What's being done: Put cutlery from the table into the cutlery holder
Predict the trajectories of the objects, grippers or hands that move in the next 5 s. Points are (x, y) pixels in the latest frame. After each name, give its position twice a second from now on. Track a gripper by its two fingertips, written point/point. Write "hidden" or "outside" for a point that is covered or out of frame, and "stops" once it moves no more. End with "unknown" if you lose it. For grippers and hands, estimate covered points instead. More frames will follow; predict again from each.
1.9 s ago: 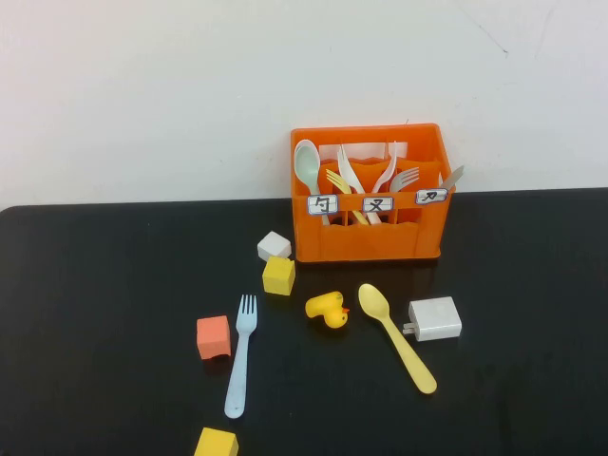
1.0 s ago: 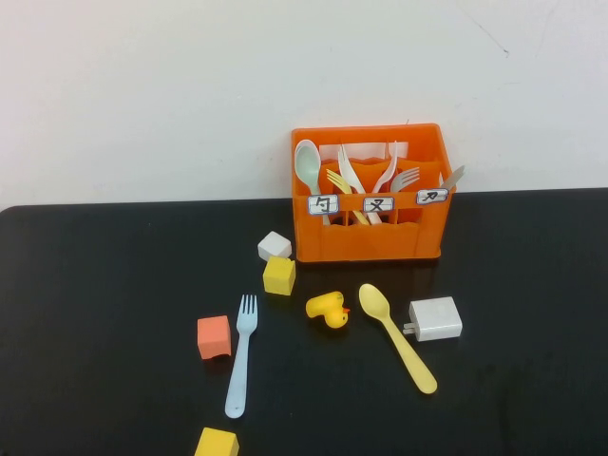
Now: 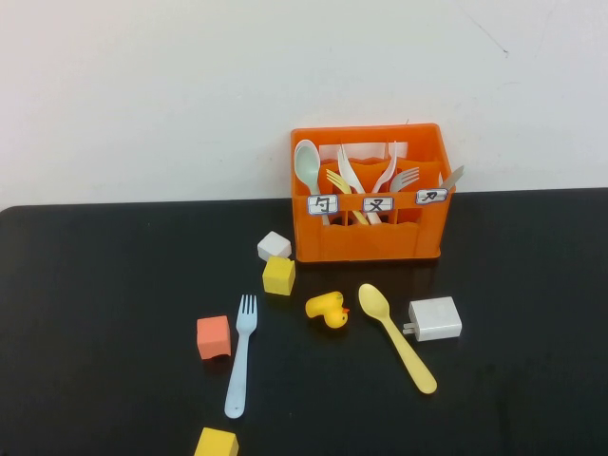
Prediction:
robot's left gripper: outside outside outside outside outside (42, 369)/(42, 369) (211, 329)/(211, 329) (251, 367)/(252, 367) (235, 327)/(261, 327) (237, 355)/(262, 357) (245, 357)/(254, 358)

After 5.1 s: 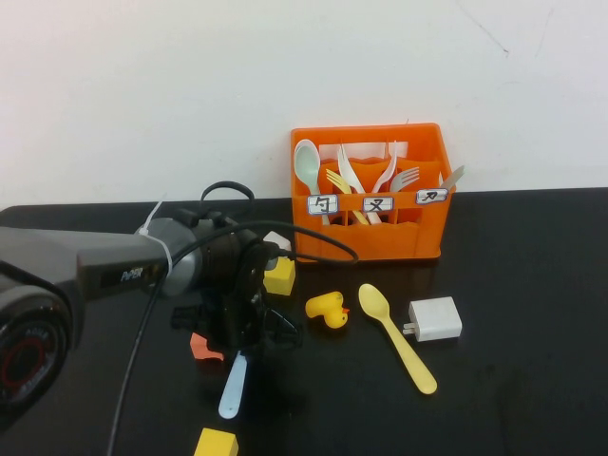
light blue plastic fork: (241, 356) (241, 263) (297, 121) (349, 75) (390, 101) (379, 120) (383, 80) (382, 102) (373, 143) (370, 175) (365, 180)
robot's left gripper: (245, 357)/(254, 358) (244, 286)/(253, 286) (288, 111)/(298, 110) (378, 53)/(388, 53) (396, 103)/(405, 105) (384, 117)/(392, 119) (388, 77)/(396, 79) (389, 95)/(397, 97) (382, 132)/(391, 134) (368, 113)/(388, 120) (287, 72)/(287, 72)

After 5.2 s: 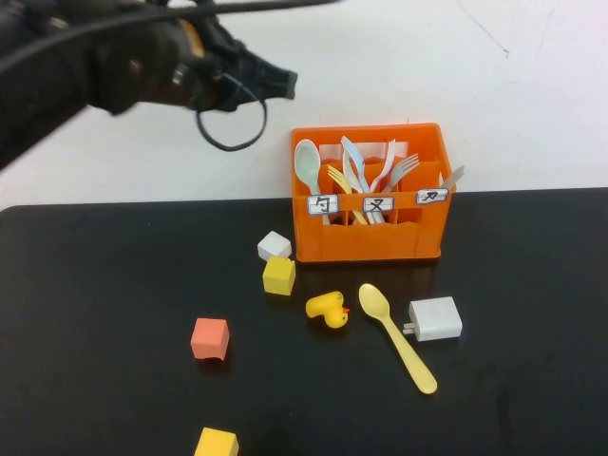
yellow plastic spoon: (396, 337) (396, 337) (396, 337) (396, 337) (396, 337) (396, 337) (397, 337) (392, 338) (392, 339) (392, 326) (391, 310)
robot's left gripper: (253, 81)/(253, 81) (222, 144)/(222, 144) (79, 298)/(79, 298) (14, 435)/(14, 435) outside outside (46, 454)/(46, 454) (42, 447)/(42, 447) stops
robot's right gripper: outside outside outside (582, 425)/(582, 425) (518, 342)/(518, 342) (407, 339)/(407, 339) (392, 340)/(393, 337) (380, 349)/(396, 329) (381, 355)/(396, 336) (385, 353)/(392, 346) (385, 317)/(391, 310)

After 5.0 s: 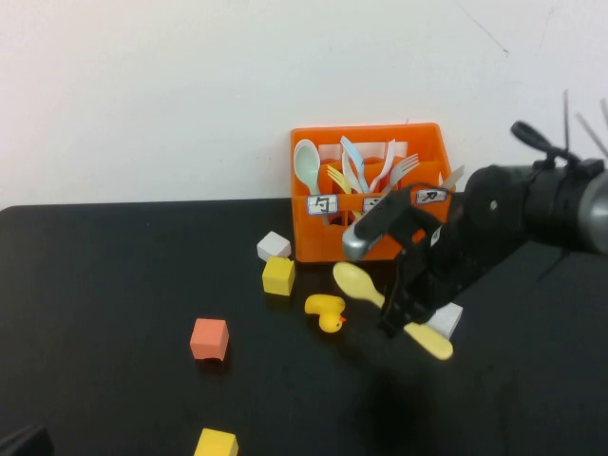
yellow plastic spoon: (391, 310) (367, 192) (340, 165) (314, 137) (287, 110) (302, 127) (314, 191) stops
robot's left gripper: (42, 445)/(42, 445) (38, 442)/(38, 442) (38, 440)/(38, 440) (36, 437)/(36, 437) (35, 437)/(35, 437) (35, 437)/(35, 437) (35, 437)/(35, 437) (28, 437)/(28, 437) (27, 437)/(27, 437) (17, 430)/(17, 430) (41, 395)/(41, 395)
robot's right gripper: (385, 317)/(391, 310) (364, 200)/(374, 194) (333, 101)/(344, 95) (281, 89)/(292, 83) (276, 113)/(286, 106) (287, 127)/(303, 117) (283, 123)/(306, 107) (329, 67)/(329, 67) (447, 189)/(447, 189) (584, 349)/(584, 349) outside

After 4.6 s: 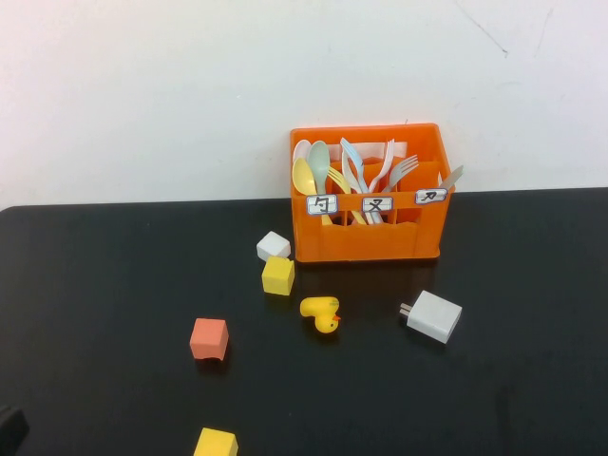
robot's left gripper: (16, 425)/(16, 425) (42, 394)/(42, 394) (44, 404)/(44, 404) outside (59, 438)/(59, 438) outside outside stops

